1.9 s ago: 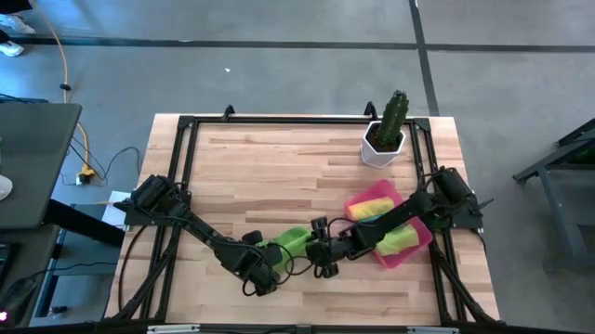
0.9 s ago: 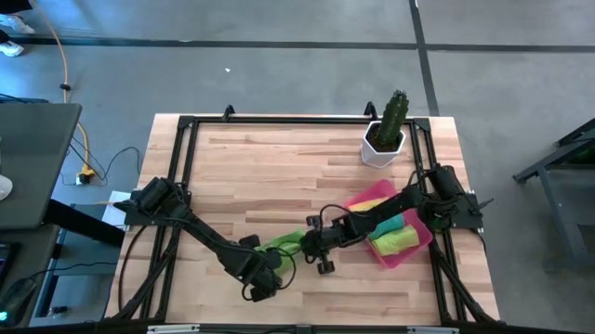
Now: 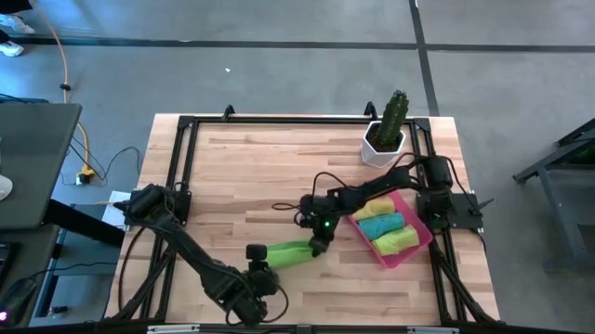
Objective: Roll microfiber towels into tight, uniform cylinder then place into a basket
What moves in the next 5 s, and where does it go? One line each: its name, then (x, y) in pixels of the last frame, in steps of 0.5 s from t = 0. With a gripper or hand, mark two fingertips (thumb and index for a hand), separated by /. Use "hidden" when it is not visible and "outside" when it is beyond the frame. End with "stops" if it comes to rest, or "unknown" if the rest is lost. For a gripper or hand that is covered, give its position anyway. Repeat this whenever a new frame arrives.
green microfiber towel: (287, 253) (287, 253) (287, 252) (290, 261) (292, 268) stops
robot's left gripper: (273, 269)/(273, 275) (276, 266)/(276, 272) (271, 254)/(271, 261) (266, 275)/(265, 279) (266, 278)/(266, 279) (271, 273)/(271, 274) (272, 272)/(272, 273) (272, 272)/(272, 273) (272, 271)/(272, 272) (261, 281)/(261, 282) (263, 279)/(263, 281)
robot's right gripper: (314, 257)/(314, 257) (314, 255)/(314, 255) (314, 255)/(314, 254) (316, 255)/(313, 249) (319, 263)/(314, 256) (314, 275)/(311, 267) (316, 281)/(310, 268) (313, 275)/(310, 267) (313, 271)/(313, 270) (308, 274)/(308, 274) (307, 264)/(307, 264)

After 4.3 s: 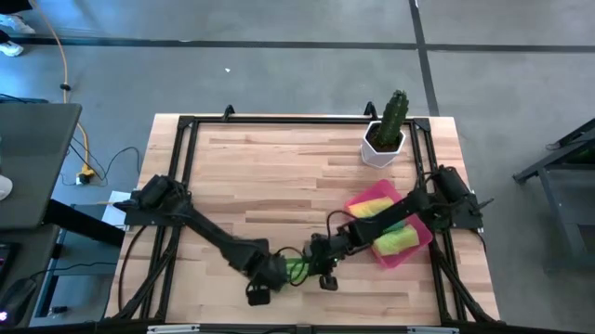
green microfiber towel: (288, 270) (288, 269) (286, 267) (284, 267) (282, 266) (286, 264) (289, 258) (292, 256) (294, 256) (295, 256) (300, 252)
robot's left gripper: (264, 277)/(264, 278) (264, 282)/(264, 284) (258, 273)/(258, 277) (265, 274)/(263, 284) (272, 267)/(270, 276) (267, 265)/(266, 274) (276, 262)/(278, 271) (279, 263)/(281, 272) (279, 264)/(281, 273) (276, 269)/(277, 278) (261, 279)/(262, 289)
robot's right gripper: (309, 274)/(309, 274) (306, 263)/(306, 263) (305, 265)/(305, 265) (305, 264)/(305, 264) (304, 263)/(305, 263) (304, 265)/(305, 261) (302, 270)/(297, 262) (301, 272)/(295, 261) (297, 265)/(291, 254) (295, 256)/(292, 250) (298, 250)/(298, 250)

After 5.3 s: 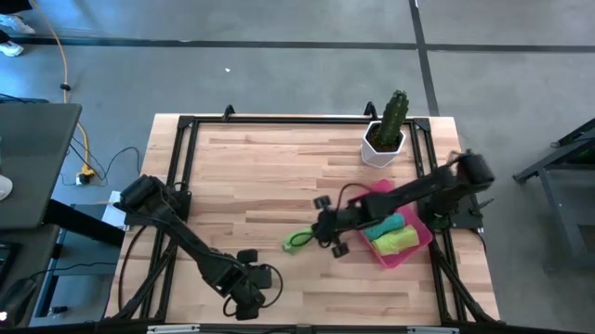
green microfiber towel: (310, 237) (370, 191) (376, 211) (374, 216) stops
robot's left gripper: (259, 283)/(259, 293) (265, 276)/(265, 286) (266, 274)/(267, 283) (269, 271)/(270, 280) (269, 271)/(270, 280) (263, 245)/(264, 255) (231, 203)/(233, 214) (219, 193)/(222, 203) (234, 223)/(234, 232) (247, 224)/(246, 233) (251, 210)/(250, 218)
robot's right gripper: (312, 234)/(312, 233) (370, 189)/(370, 189) (379, 211)/(379, 211) (375, 220)/(374, 218) (376, 224)/(376, 213) (370, 223)/(371, 208) (371, 208)/(373, 193) (369, 210)/(369, 195) stops

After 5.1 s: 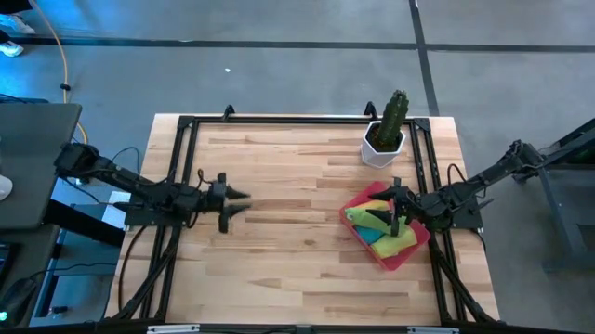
robot's left gripper: (252, 201)/(252, 209) (246, 184)/(249, 191) (243, 178)/(245, 184) (232, 152)/(236, 156) (208, 129)/(213, 131) (194, 121)/(198, 123) stops
robot's right gripper: (365, 210)/(367, 197) (365, 211)/(367, 197) (371, 206)/(372, 192) (375, 178)/(379, 166) (384, 152)/(393, 144) (388, 146)/(399, 139) stops

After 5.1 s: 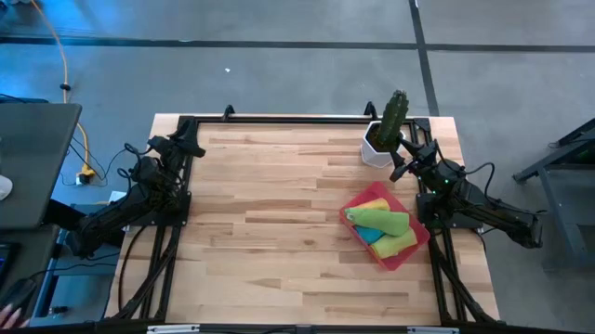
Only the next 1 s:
human hand: (0, 314)/(10, 305) (0, 296)/(7, 288) (0, 297)/(13, 289)

